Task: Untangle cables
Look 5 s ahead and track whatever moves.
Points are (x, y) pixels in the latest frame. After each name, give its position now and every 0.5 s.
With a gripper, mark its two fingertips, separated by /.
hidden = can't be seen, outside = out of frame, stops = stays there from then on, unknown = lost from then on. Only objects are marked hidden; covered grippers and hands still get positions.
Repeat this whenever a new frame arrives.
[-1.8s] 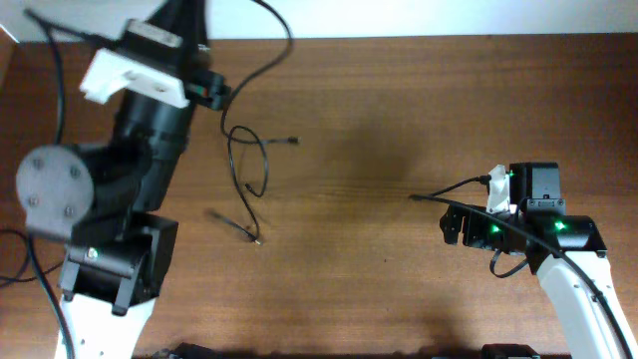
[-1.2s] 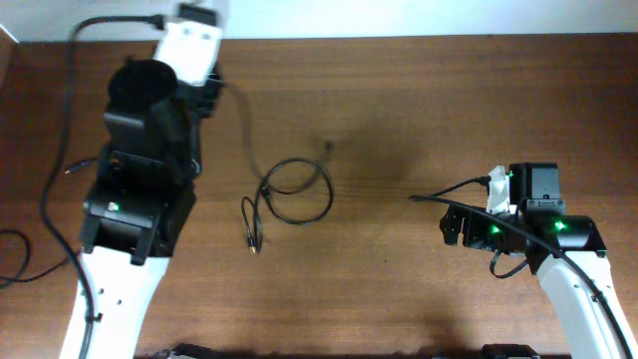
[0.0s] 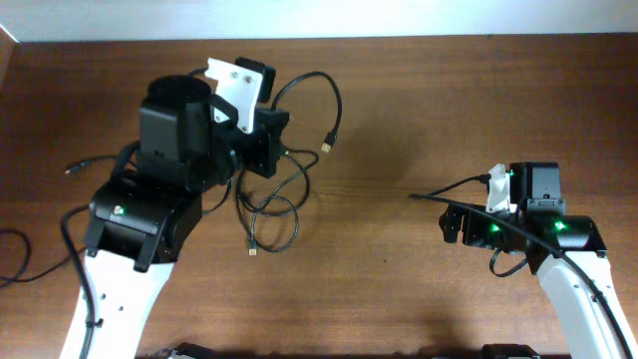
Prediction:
thick black cable: (286, 150) (315, 142) (332, 129) (329, 125) (318, 126) (302, 120) (274, 98) (198, 78) (111, 100) (67, 114) (76, 112)
thin coiled black cable: (274, 207) (292, 230) (301, 241) (299, 237) (303, 234) (334, 217) (351, 209) stops
robot's left gripper: (286, 113)/(286, 113) (275, 8)/(275, 8) (276, 4)/(276, 4) (279, 3)/(279, 3) (262, 5)/(262, 5) (255, 50)/(255, 50) outside outside outside outside outside
robot's right gripper: (441, 221)/(487, 228) (423, 210)/(463, 214) (405, 201)/(438, 205) (336, 232)/(361, 225) (342, 235)/(342, 235) (395, 212)/(395, 212) (396, 224)/(396, 224) stops

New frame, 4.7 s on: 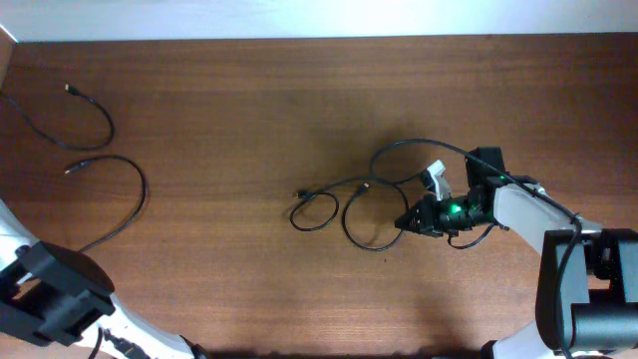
thick black cable: (55, 118) (89, 108) (124, 98) (147, 95) (137, 105) stops
robot's left gripper: outside (62, 60)/(62, 60) (52, 77)/(98, 64) (22, 83)/(53, 45) (83, 89)/(99, 51) (206, 109)/(240, 103) (297, 140)/(326, 162) (331, 200)/(362, 221) (344, 231)/(385, 248) (334, 222)/(378, 230) (332, 228)/(370, 234)
robot's right gripper: (397, 224)/(397, 224) (397, 224)/(397, 224) (396, 223)/(397, 223) (396, 222)/(397, 223) (389, 221)/(404, 225) (389, 219)/(413, 228) (412, 196)/(442, 205) (459, 197)/(489, 214) (463, 206)/(497, 222) stops

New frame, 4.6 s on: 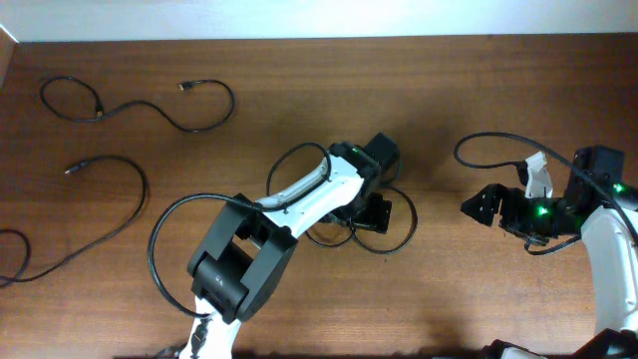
thin coiled black cable: (359, 216) (341, 212) (323, 207) (305, 202) (210, 195) (155, 195) (127, 202) (99, 209) (85, 215) (82, 221) (82, 221)
long black cable: (70, 225) (70, 225) (70, 225) (70, 225) (70, 225) (63, 228) (52, 232) (40, 236) (34, 238) stops
robot's left gripper: (334, 221)/(378, 229) (333, 228)/(368, 234) (346, 227)/(346, 227) (302, 208)/(302, 208) (215, 198)/(215, 198) (103, 223)/(103, 223) (74, 239)/(74, 239) (44, 230)/(69, 186) (69, 211)/(100, 171) (169, 161)/(215, 147) (236, 156)/(284, 156)

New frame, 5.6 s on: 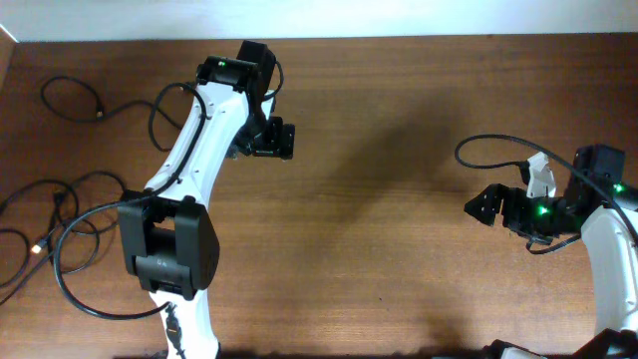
robot's left gripper: (239, 156)/(287, 157) (239, 156)/(287, 157) (244, 113)/(295, 113) (225, 153)/(279, 156) (208, 189)/(255, 195) (191, 226)/(235, 216) (170, 222)/(222, 215) (177, 219)/(230, 219) stops

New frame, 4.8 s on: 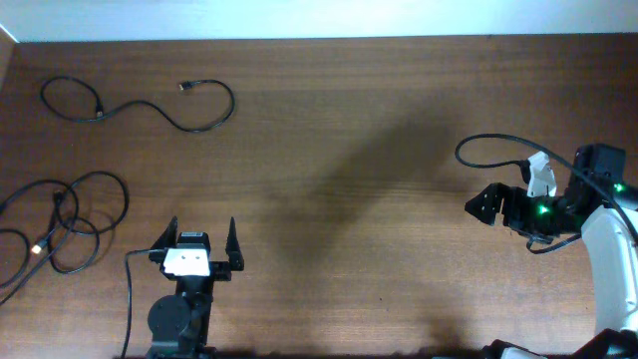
robot's right gripper: (467, 207)/(504, 221) (467, 207)/(504, 221) (481, 203)/(525, 212) (481, 188)/(532, 184) (451, 210)/(503, 195) (446, 223)/(497, 209) (452, 222)/(504, 210) (452, 222)/(504, 210) (450, 222)/(503, 210) (457, 217)/(509, 212) (461, 215)/(513, 215)

